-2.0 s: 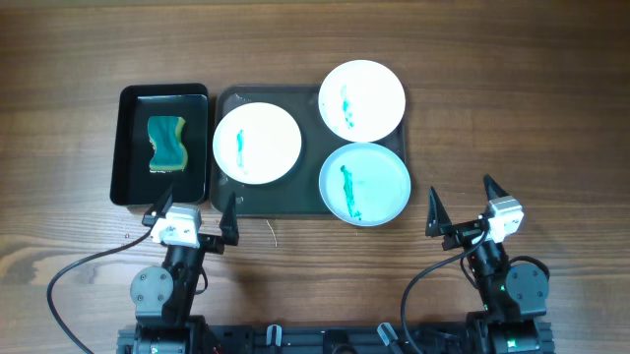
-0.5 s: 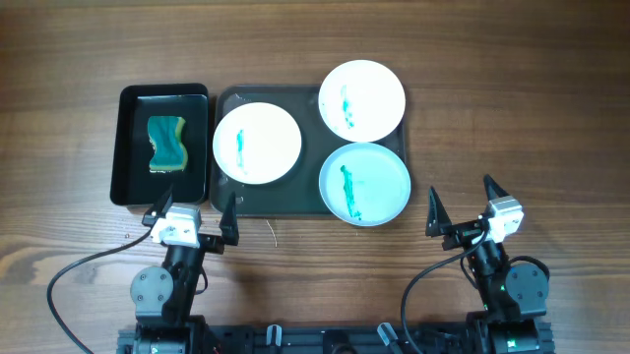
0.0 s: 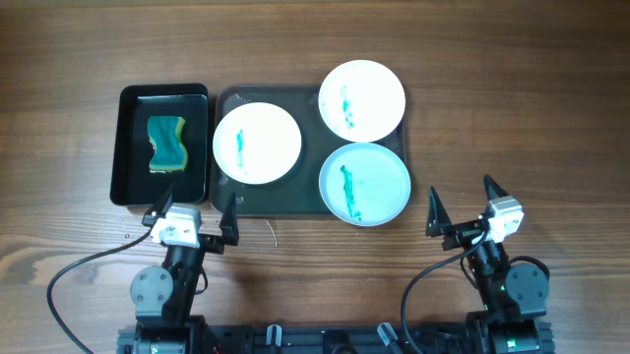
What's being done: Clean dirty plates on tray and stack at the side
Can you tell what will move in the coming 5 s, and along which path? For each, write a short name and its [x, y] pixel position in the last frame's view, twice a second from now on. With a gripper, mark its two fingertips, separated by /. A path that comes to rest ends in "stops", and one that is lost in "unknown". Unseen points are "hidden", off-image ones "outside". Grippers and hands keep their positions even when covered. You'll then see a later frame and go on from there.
robot's left gripper: [178, 184]/[231, 192] [173, 183]/[227, 190] [163, 173]/[219, 178] [166, 164]/[221, 162] [186, 149]/[236, 144] [152, 155]/[202, 134] [135, 157]/[183, 130] [130, 158]/[179, 131] [135, 157]/[180, 134] [143, 139]/[180, 128] [156, 144]/[177, 138]
robot's right gripper: [432, 188]/[483, 177] [427, 191]/[476, 178] [427, 170]/[477, 156] [417, 141]/[465, 137] [409, 123]/[453, 123] [350, 122]/[381, 122] [303, 133]/[320, 133] [295, 141]/[304, 141] [300, 143]/[301, 143] stops

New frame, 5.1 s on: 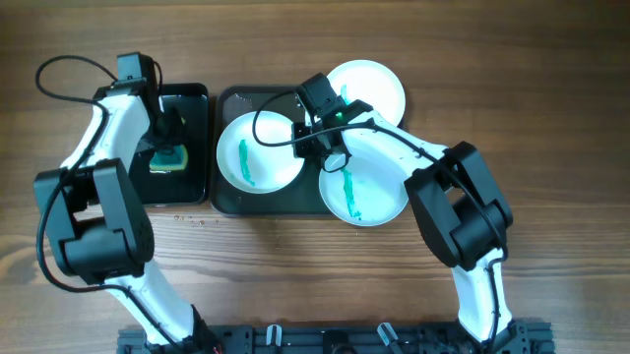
green and yellow sponge: [167, 144] [168, 146] [168, 142] [219, 139] [252, 157] [263, 157] [271, 157] [269, 156] [267, 156] [264, 159] [276, 162]
white plate: [261, 152] [261, 152] [262, 154] [268, 160] [273, 156] [274, 155] [275, 154] [274, 155] [272, 156] stops
robot's left gripper: [159, 146]/[178, 140] [171, 147]/[171, 146] [172, 139]/[172, 139] [225, 136]/[226, 136] [251, 158]/[252, 158] [262, 162]/[262, 162] [264, 157]/[264, 157] [275, 160]/[275, 160] [270, 155]/[270, 155] [259, 165]/[259, 165] [273, 162]/[273, 162]
robot's right gripper: [303, 147]/[303, 147] [303, 147]/[303, 147] [302, 149]/[302, 149] [312, 154]/[312, 154] [314, 153]/[314, 153] [314, 153]/[314, 153] [316, 151]/[316, 151] [313, 155]/[313, 155] stops

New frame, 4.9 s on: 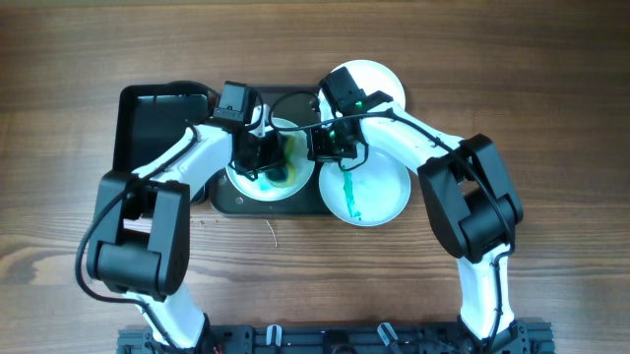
green and yellow sponge: [282, 161] [251, 165] [271, 160] [269, 163] [275, 159] [240, 145] [205, 131] [198, 130] [192, 129] stops
white plate: [271, 159] [271, 160] [270, 161] [270, 162] [272, 163] [277, 163] [282, 162] [279, 133] [276, 104] [281, 88] [297, 113]
robot's left gripper: [281, 161]/[281, 161] [251, 169]/[251, 169] [281, 151]/[281, 151] [257, 172]/[258, 172] [274, 159]/[274, 159] [231, 155]/[231, 155] [204, 129]/[204, 129] [189, 129]/[189, 129] stops
robot's right gripper: [311, 157]/[312, 157] [311, 156]/[311, 156] [312, 156]/[312, 156] [311, 158]/[311, 158] [311, 158]/[311, 158] [311, 158]/[311, 158] [325, 156]/[325, 156] [326, 127]/[326, 127] [308, 103]/[308, 102] [312, 84]/[313, 84] [324, 111]/[324, 110]

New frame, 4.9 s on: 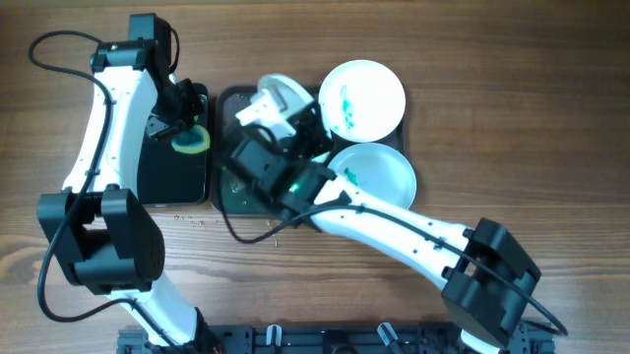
green and yellow sponge: [191, 128] [195, 127] [223, 125] [227, 124] [227, 124] [227, 123] [227, 122] [227, 121] [227, 120] [227, 120] [232, 126]
white plate: [294, 114] [308, 107] [448, 98] [462, 137] stops
light blue plate: [370, 184] [370, 184] [370, 184] [370, 184] [370, 184] [370, 184] [363, 182] [328, 167] [292, 152] [289, 157] [288, 158]
robot's left gripper: [189, 127]/[189, 126] [193, 126]/[193, 126] [222, 123]/[222, 123] [225, 122]/[226, 122] [226, 121]/[226, 121] [226, 121]/[226, 121] [226, 120]/[226, 120] [226, 119]/[226, 119] [226, 119]/[226, 119] [226, 119]/[226, 119] [232, 127]/[232, 127]
robot's right gripper: [318, 106]/[319, 106] [363, 94]/[363, 94] [494, 120]/[495, 120] [500, 153]/[507, 158] [464, 152]/[478, 161] [417, 175]/[431, 177] [416, 187]/[421, 187] [387, 186]/[387, 186] [336, 162]/[336, 162] [327, 166]/[331, 168] [330, 157]/[338, 159]

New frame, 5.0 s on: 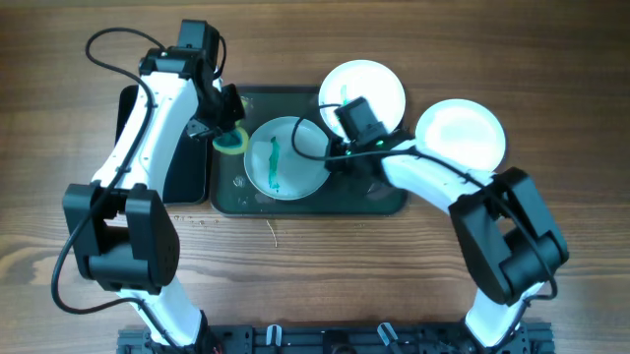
green and yellow sponge: [232, 126] [251, 131] [252, 135] [257, 152] [272, 168] [270, 169] [263, 166] [263, 156] [264, 145] [273, 151] [262, 154]
light blue plate: [288, 158] [284, 159] [278, 164] [277, 168] [277, 171] [276, 167] [273, 160] [275, 154] [279, 148] [280, 156] [279, 162]
robot's left gripper: [232, 127]/[232, 127] [252, 129]/[252, 129] [252, 131]/[252, 131] [257, 153]/[258, 153] [275, 170]/[275, 170] [286, 184]/[286, 184] [259, 168]/[259, 168] [257, 152]/[257, 152] [262, 138]/[262, 138] [281, 153]/[281, 153] [247, 154]/[247, 154]
robot's right gripper: [330, 157]/[338, 159] [318, 151]/[324, 151] [316, 162]/[318, 163] [318, 163]/[318, 163] [318, 163]/[318, 163] [317, 163]/[318, 164] [315, 163]/[315, 164] [316, 162]/[316, 162] [319, 160]/[319, 161] [322, 166]/[322, 166] [319, 169]/[320, 169]

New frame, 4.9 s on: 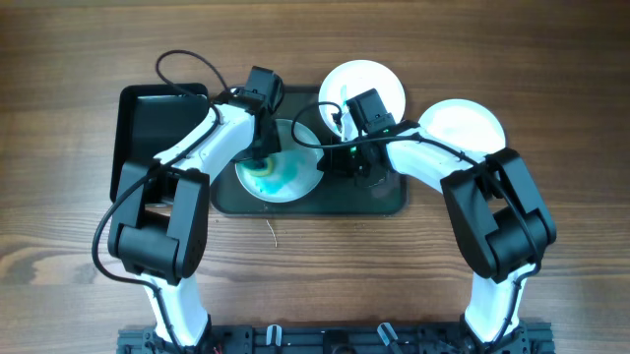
green and yellow sponge: [260, 151] [269, 166] [269, 152] [265, 165] [280, 160] [255, 148] [227, 139] [236, 138] [244, 137] stops
light blue plate: [280, 160] [278, 168] [277, 167] [276, 170] [276, 170] [287, 171] [306, 166] [335, 142] [338, 125] [338, 110] [314, 134]
robot's left gripper: [255, 151]/[255, 151] [274, 166]/[274, 166] [275, 148]/[275, 148] [256, 167]/[256, 167] [288, 158]/[288, 158] [245, 153]/[245, 152] [223, 140]/[223, 140] [238, 138]/[239, 138] [245, 137]/[245, 137] stops
robot's right gripper: [321, 167]/[321, 168] [318, 171]/[319, 171] [318, 170]/[319, 170] [317, 171]/[318, 171] [318, 171]/[318, 171] [318, 171]/[319, 171] [347, 164]/[348, 164] [384, 144]/[384, 144] [375, 130]/[375, 130] [370, 117]/[370, 117] [356, 133]/[357, 133]

